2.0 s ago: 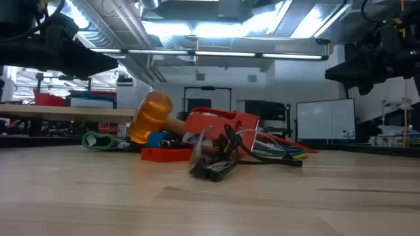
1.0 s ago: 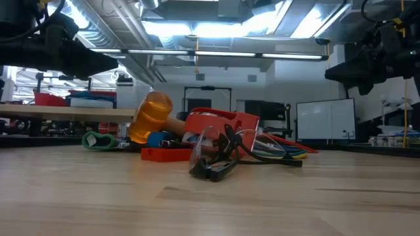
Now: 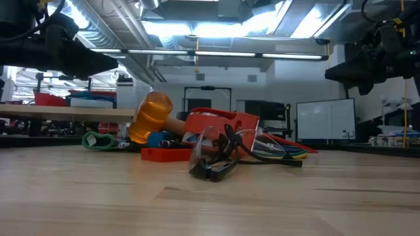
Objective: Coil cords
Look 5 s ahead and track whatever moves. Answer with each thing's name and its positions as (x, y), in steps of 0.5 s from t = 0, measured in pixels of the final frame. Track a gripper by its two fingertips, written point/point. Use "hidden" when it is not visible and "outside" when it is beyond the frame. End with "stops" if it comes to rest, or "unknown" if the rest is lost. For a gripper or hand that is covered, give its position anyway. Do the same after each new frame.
black wire spool: (190, 122) (190, 122) (190, 122) (190, 122) (190, 122) (190, 122) (190, 122) (190, 122) (190, 122) (199, 115) (210, 116)
orange mallet: (157, 119) (157, 119) (157, 119) (157, 119) (157, 119) (157, 119) (157, 119) (157, 119) (157, 119) (168, 122) (172, 123)
red tape dispenser: (222, 132) (222, 132) (222, 132) (222, 132) (222, 132) (222, 132) (222, 132) (222, 132) (222, 132) (234, 133) (239, 135)
robot's left gripper: (118, 67)/(117, 65) (118, 67)/(117, 65) (118, 67)/(117, 65) (118, 68)/(117, 64) (118, 70)/(117, 65) (119, 81)/(119, 76) stops
robot's right gripper: (325, 78)/(324, 81) (325, 77)/(324, 80) (328, 39)/(326, 45) (317, 56)/(316, 62) (289, 56)/(289, 69) (236, 84)/(243, 92) (210, 98)/(219, 103) (207, 113)/(217, 118) (207, 117)/(217, 122) (208, 133)/(216, 137) (206, 129)/(209, 130)

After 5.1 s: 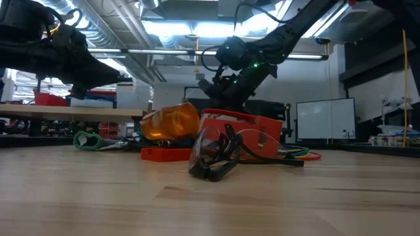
black wire spool: (212, 116) (227, 112) (237, 108) hidden hidden hidden hidden hidden hidden hidden hidden
robot's left gripper: (119, 82)/(119, 77) (119, 82)/(119, 78) (119, 83)/(119, 78) (119, 83)/(119, 78) (119, 83)/(119, 78) (119, 83)/(119, 78) (119, 83)/(119, 78) (119, 83)/(119, 78) (119, 83)/(119, 79) (115, 112)/(117, 106) (127, 119)/(130, 113)
robot's right gripper: (206, 127)/(209, 128) (232, 100)/(234, 100) (256, 112)/(258, 112) (260, 131)/(262, 130) (256, 133)/(270, 130) (254, 123)/(269, 121) (219, 90)/(233, 104) (173, 67)/(185, 83) (160, 106)/(176, 115) (152, 115)/(168, 125) (150, 113)/(165, 123)

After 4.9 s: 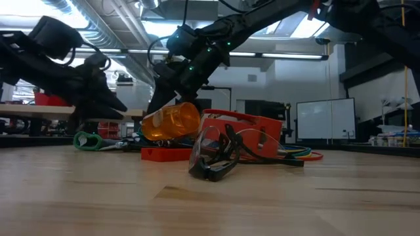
green wire spool: (149, 136) (149, 136) (149, 135) (150, 129) (153, 107) (150, 87) (134, 82) (130, 57) stops
robot's left gripper: (124, 118)/(127, 112) (141, 125)/(145, 120) (150, 132)/(150, 131) (151, 128)/(151, 128) (153, 99)/(153, 99) (142, 80)/(142, 80) (120, 76)/(120, 76) (117, 54)/(117, 54) (115, 54)/(115, 54) stops
robot's right gripper: (150, 113)/(166, 124) (150, 113)/(166, 124) (154, 116)/(170, 126) (161, 102)/(174, 113) (180, 91)/(190, 101) (162, 72)/(166, 84) (165, 71)/(168, 84) (147, 59)/(150, 72) (151, 68)/(155, 79) (148, 66)/(152, 77) (145, 67)/(150, 76)

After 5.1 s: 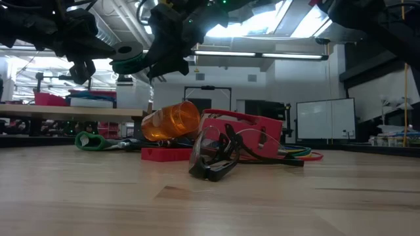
green wire spool: (127, 58) (126, 58) (126, 58) (124, 53) (129, 26) (131, 28) (108, 46) hidden hidden (101, 68) hidden
robot's left gripper: (114, 55)/(114, 55) (112, 54)/(112, 54) (112, 54)/(112, 54) (109, 51)/(109, 51) (115, 25)/(115, 25) (120, 20)/(120, 20) (87, 68)/(87, 68) outside outside (101, 63)/(101, 63) (44, 36)/(44, 36)
robot's right gripper: (145, 67)/(150, 76) (145, 67)/(150, 76) (150, 73)/(151, 73) (152, 65)/(152, 65) (140, 55)/(140, 55) (165, 69)/(165, 69) (193, 87)/(193, 87) (160, 77)/(160, 77) (192, 87)/(192, 87) (230, 97)/(230, 97) (225, 102)/(225, 102)

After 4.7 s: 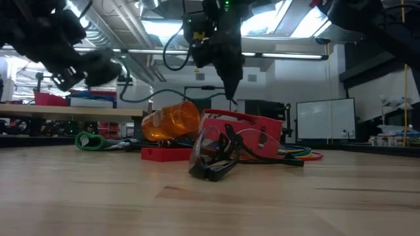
green wire spool: (101, 68) hidden hidden hidden hidden hidden (129, 21) (122, 30) (113, 29) hidden hidden
robot's left gripper: (79, 63)/(79, 63) (55, 3)/(55, 3) outside outside outside outside (118, 23)/(118, 23) (113, 40)/(113, 40) outside outside outside
robot's right gripper: (231, 100)/(231, 100) (207, 100)/(207, 100) (180, 89)/(180, 89) (181, 93)/(181, 93) (239, 110)/(239, 110) (248, 106)/(248, 106) (250, 67)/(250, 67) (263, 32)/(263, 32) (253, 44)/(253, 44) (242, 62)/(242, 62) (234, 94)/(234, 94)

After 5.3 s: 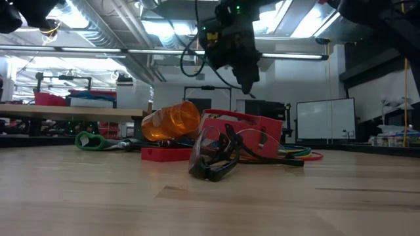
green wire spool: hidden (125, 1) (124, 12) (119, 41) (127, 16) hidden hidden hidden hidden hidden hidden
robot's left gripper: outside outside (112, 14)/(112, 14) (104, 33)/(104, 33) (110, 13)/(110, 13) outside outside outside outside outside outside
robot's right gripper: (247, 93)/(247, 93) (250, 62)/(250, 62) (296, 30)/(296, 30) (309, 53)/(309, 53) (264, 70)/(264, 70) (239, 91)/(239, 91) (229, 99)/(229, 99) (221, 87)/(224, 93) (211, 42)/(210, 57) (192, 8)/(193, 22) (157, 1)/(159, 17)

